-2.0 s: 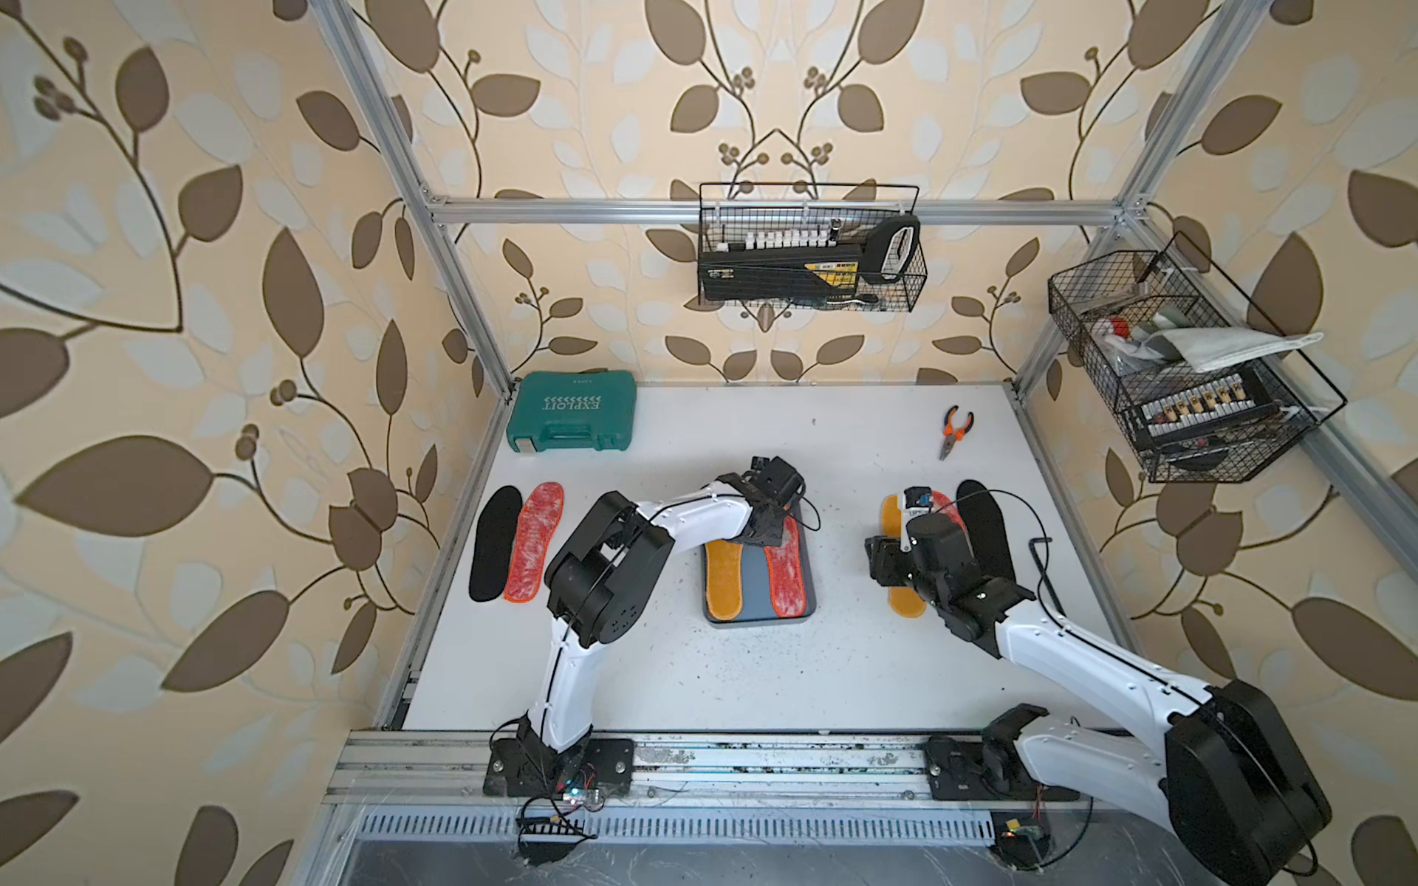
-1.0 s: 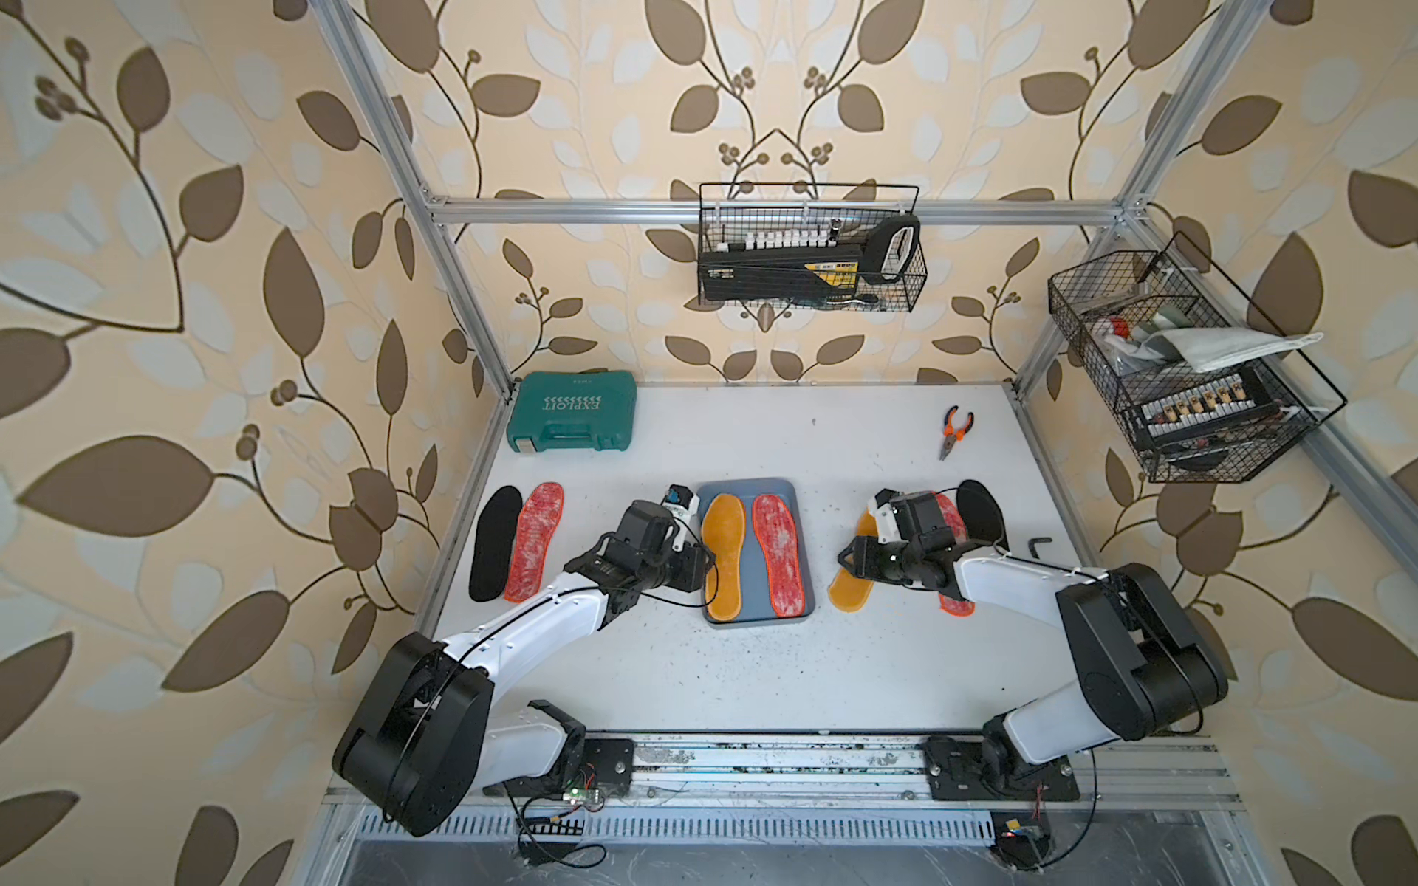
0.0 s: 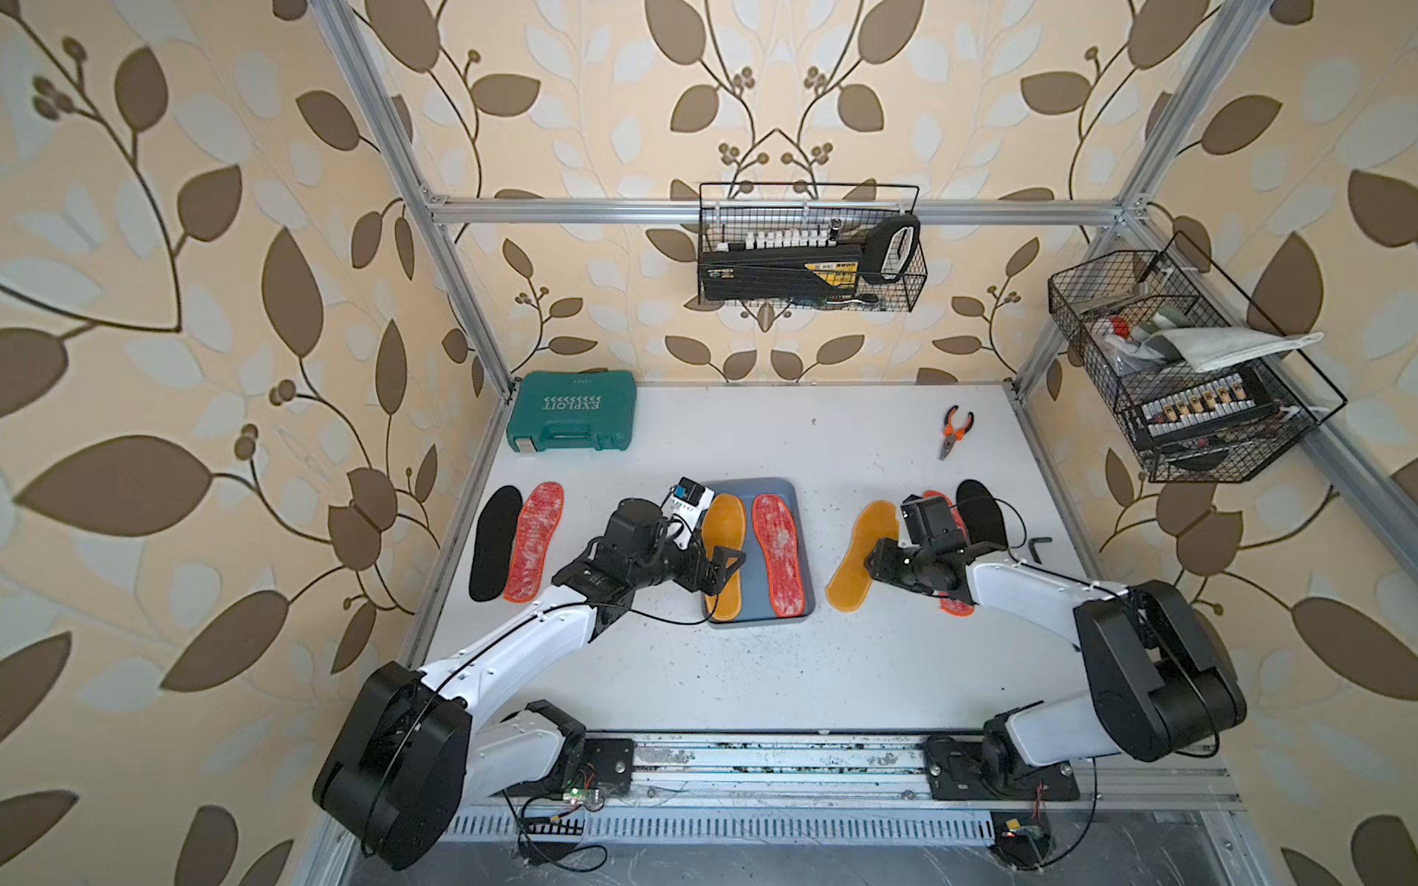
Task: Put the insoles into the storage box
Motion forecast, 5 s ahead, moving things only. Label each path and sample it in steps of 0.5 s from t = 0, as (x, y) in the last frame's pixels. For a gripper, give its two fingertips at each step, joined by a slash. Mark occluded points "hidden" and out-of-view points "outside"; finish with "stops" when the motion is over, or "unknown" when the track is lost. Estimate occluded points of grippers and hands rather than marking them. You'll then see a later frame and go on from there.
orange insole: (862, 556) (857, 558) (853, 560) (851, 560) (851, 560) (851, 560) (849, 547) (842, 541) (794, 545) (784, 545) (780, 546)
right gripper: (875, 549)/(869, 569) (873, 547)/(869, 569) (872, 546)/(869, 569) (867, 546)/(865, 569) (859, 548)/(859, 569) (853, 550)/(853, 568) (857, 543)/(857, 552) (849, 536)/(851, 545) (803, 540)/(803, 549) (791, 542)/(791, 551) (787, 539)/(787, 550)

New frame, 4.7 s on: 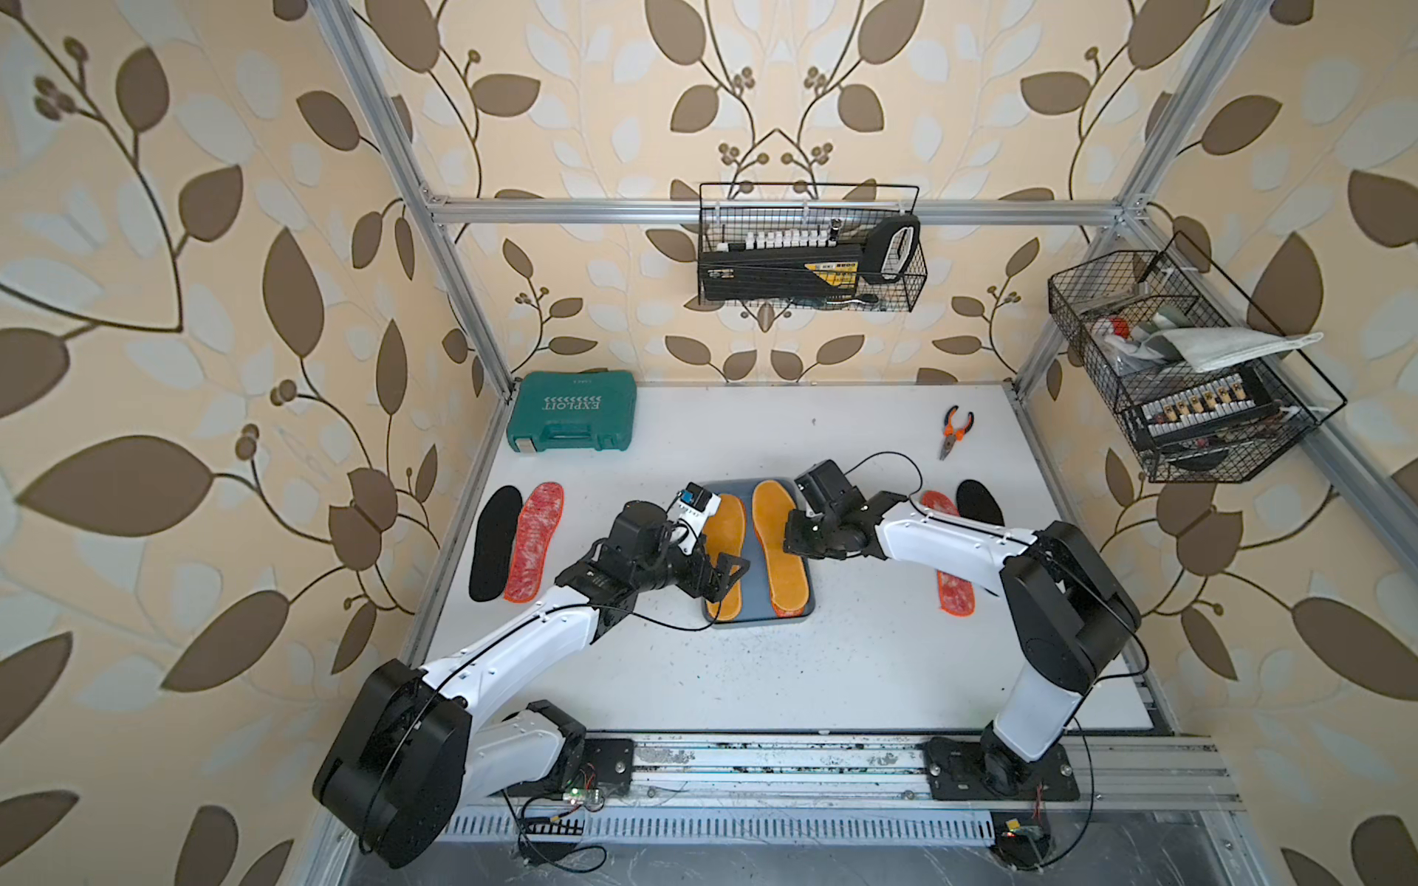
red patterned insole: (534, 540) (534, 540) (534, 540) (534, 540) (534, 540) (534, 540) (534, 540) (534, 540) (538, 540) (586, 550) (631, 567)
left gripper: (747, 563)/(722, 598) (747, 563)/(722, 598) (747, 563)/(722, 598) (747, 563)/(722, 598) (746, 562)/(722, 598) (740, 559)/(717, 594) (661, 529)/(660, 561) (576, 503)/(586, 524) (555, 495)/(572, 516) (599, 503)/(616, 523) (635, 510)/(649, 530)
right gripper: (787, 543)/(787, 552) (787, 536)/(788, 549) (788, 530)/(790, 547) (783, 527)/(787, 548) (766, 531)/(773, 558) (767, 528)/(774, 557) (811, 537)/(831, 577) (814, 551)/(838, 597) (828, 546)/(849, 597) (834, 546)/(854, 601) (818, 556)/(842, 605)

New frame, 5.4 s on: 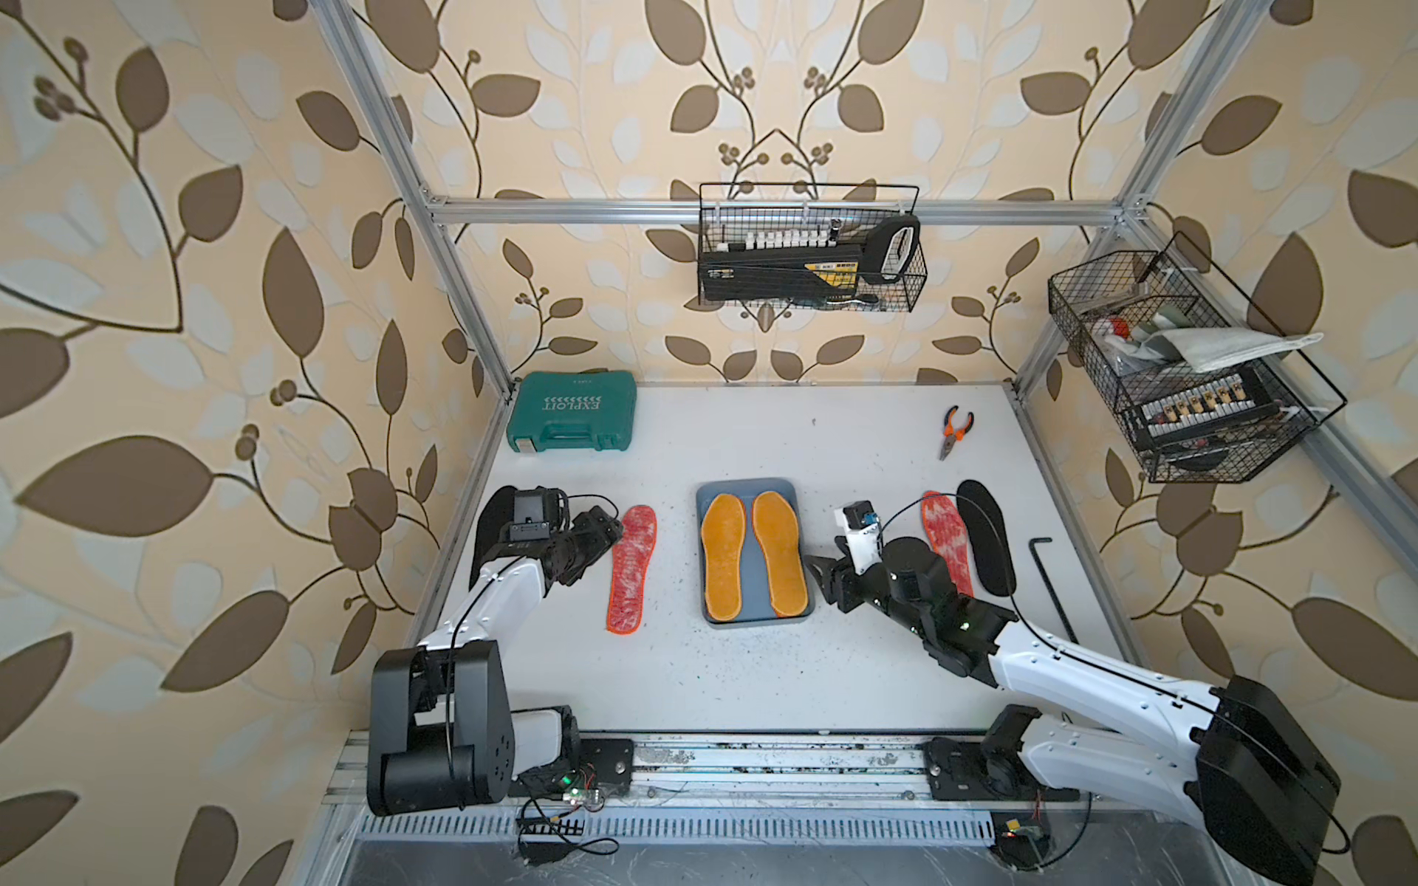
red patterned insole: (631, 567) (636, 566) (633, 565) (626, 553) (635, 543) (642, 540) (640, 538) (676, 535) (724, 532) (730, 541) (723, 547)
left gripper: (605, 512)/(620, 532) (614, 525)/(625, 548) (614, 533)/(622, 553) (608, 533)/(613, 544) (616, 532)/(618, 538) (627, 534)/(627, 538) (625, 532)/(625, 538) (631, 527)/(626, 544) (662, 537)/(652, 563) (677, 554)/(663, 587) (678, 559)/(662, 596)
right gripper: (806, 558)/(833, 605) (776, 551)/(806, 591) (718, 563)/(747, 592) (663, 571)/(676, 588) (640, 561)/(643, 570) (647, 541)/(649, 547) (651, 540)/(653, 547) (684, 536)/(686, 542) (730, 532)/(732, 539) (737, 541)/(739, 548) (729, 546)/(731, 553)

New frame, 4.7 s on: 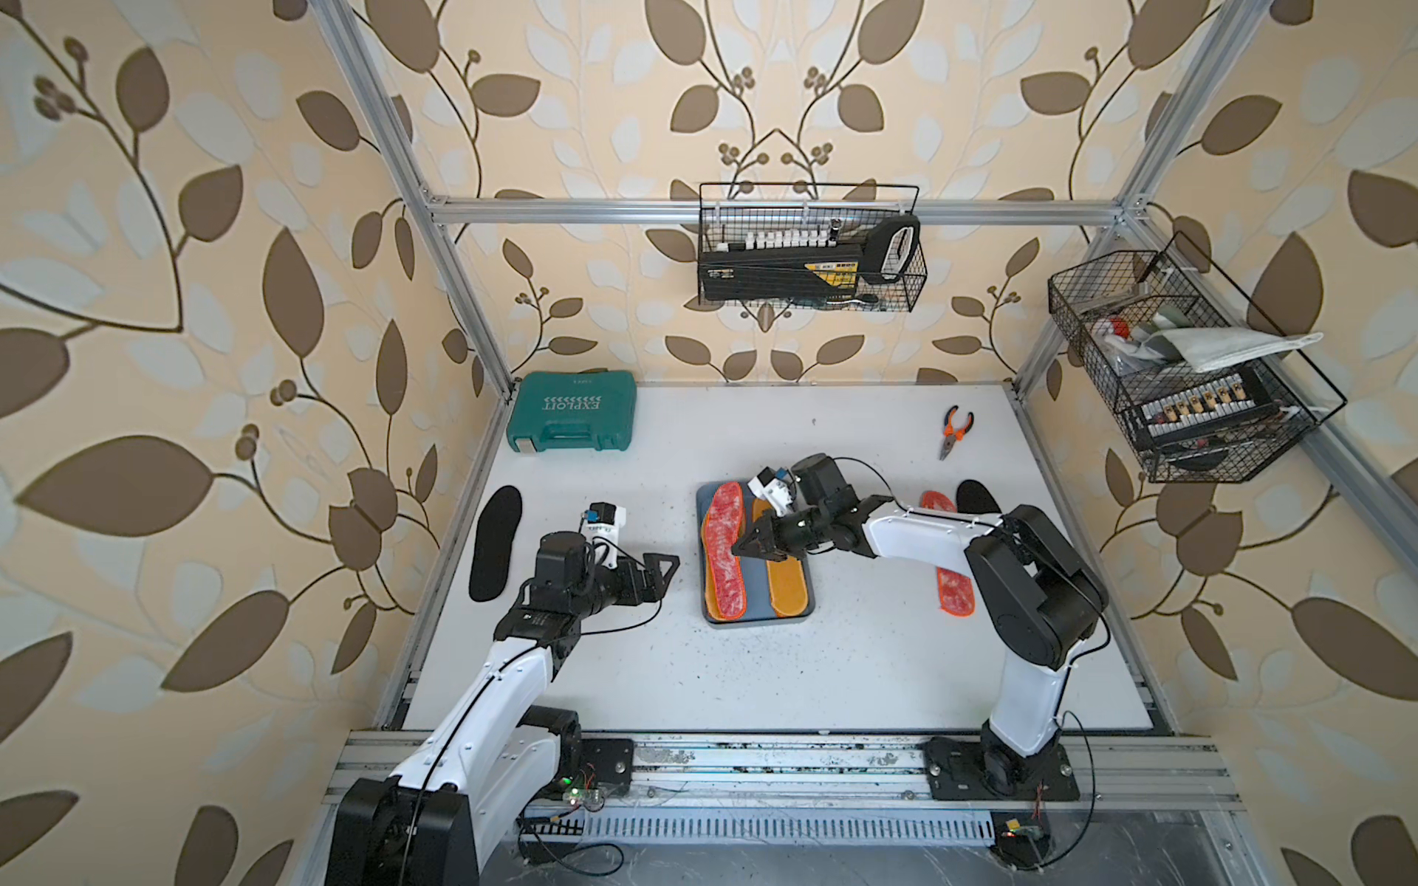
right gripper: (731, 547)/(733, 554) (727, 545)/(729, 552) (729, 545)/(731, 552) (731, 548)/(734, 555) (725, 549)/(729, 559) (721, 548)/(725, 562) (722, 551)/(728, 566) (716, 552)/(722, 569) (707, 552)/(714, 572) (701, 550)/(708, 573) (733, 535)/(739, 564)

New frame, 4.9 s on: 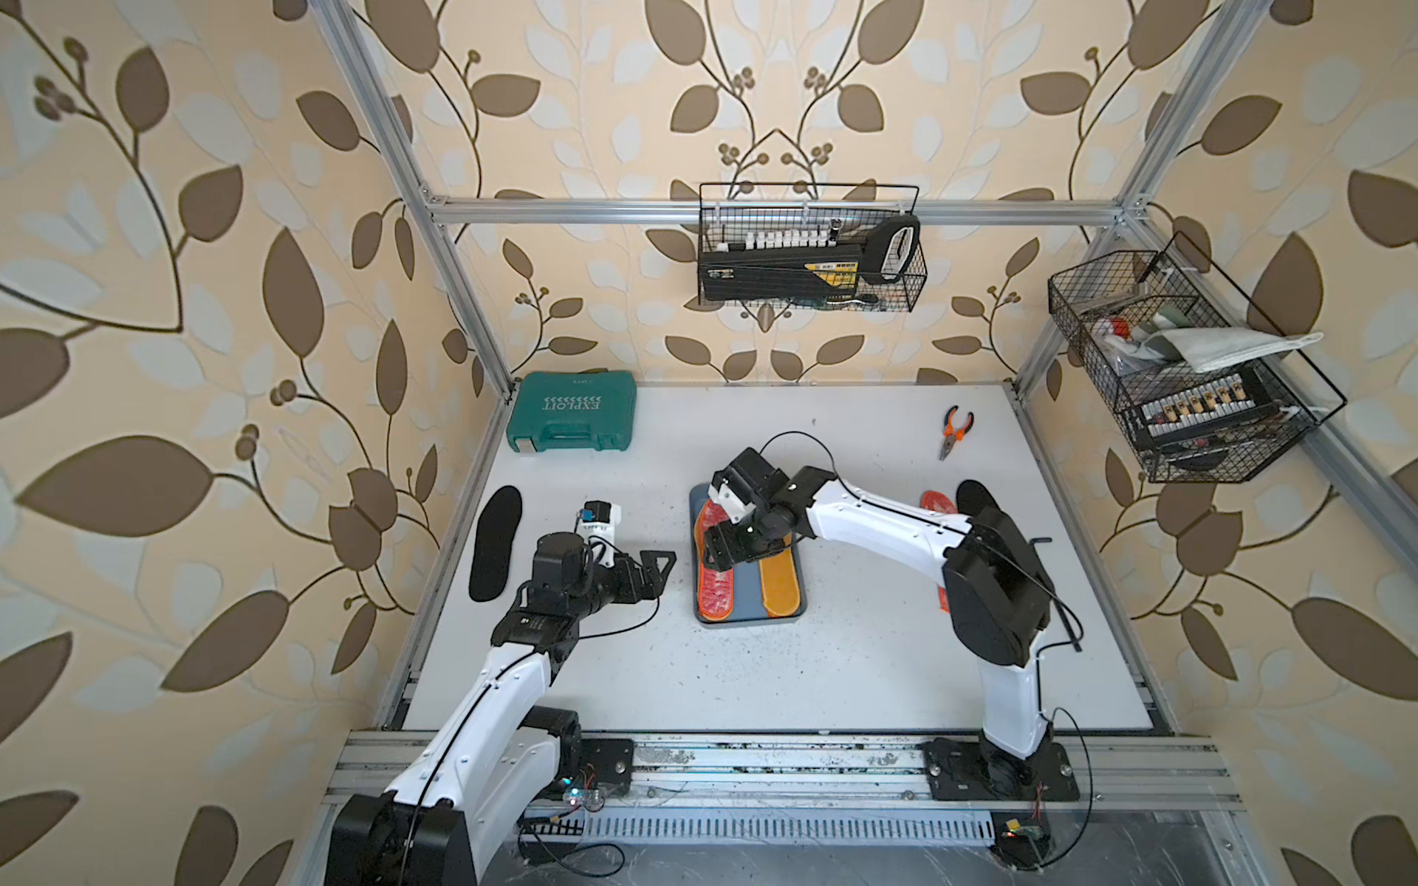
red patterned insole: (948, 552) (948, 552) (948, 552) (907, 547) (856, 560) (855, 560) (854, 560) (853, 560) (852, 552) (851, 543) (847, 534)
left gripper: (674, 556)/(660, 594) (731, 521)/(711, 563) (788, 543)/(768, 578) (762, 540)/(745, 585) (762, 545)/(744, 587) (766, 549)/(749, 589) (771, 550)/(752, 588) (777, 552)/(757, 587) (802, 541)/(789, 567) (828, 530)/(820, 546) (844, 519)/(842, 528)
right gripper: (707, 540)/(713, 569) (864, 507)/(864, 536) (915, 512)/(906, 536) (887, 516)/(876, 540) (845, 525)/(831, 545) (879, 527)/(868, 549) (873, 534)/(866, 556) (864, 542)/(862, 563) (864, 540)/(863, 556) (864, 536)/(863, 549) (864, 532)/(866, 543)

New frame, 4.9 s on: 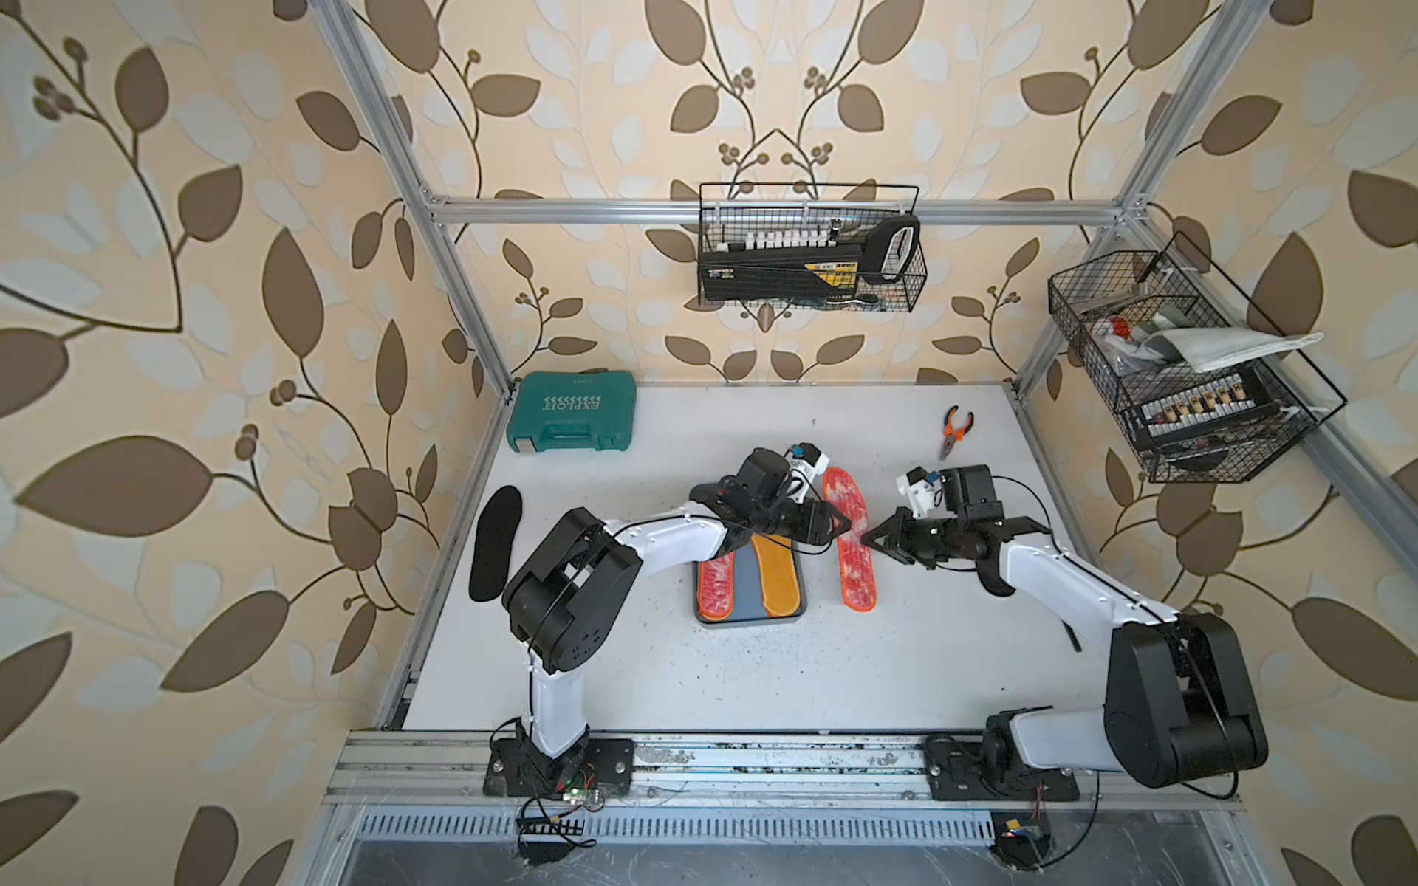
red patterned insole: (851, 536) (827, 524) (803, 512) (774, 523) (765, 535) (770, 541) stops
left gripper: (849, 521)/(846, 529) (824, 510)/(822, 518) (799, 500)/(797, 507) (769, 509)/(767, 515) (760, 522)/(758, 527) (764, 530)/(761, 534) (766, 533)/(764, 537) (769, 530)/(767, 534) (770, 530)/(768, 535) (768, 524)/(768, 534) (766, 512)/(771, 525)
right gripper: (864, 534)/(864, 543) (862, 526)/(872, 542) (860, 517)/(881, 541) (830, 542)/(859, 575) (821, 554)/(849, 594) (833, 546)/(856, 590) stops

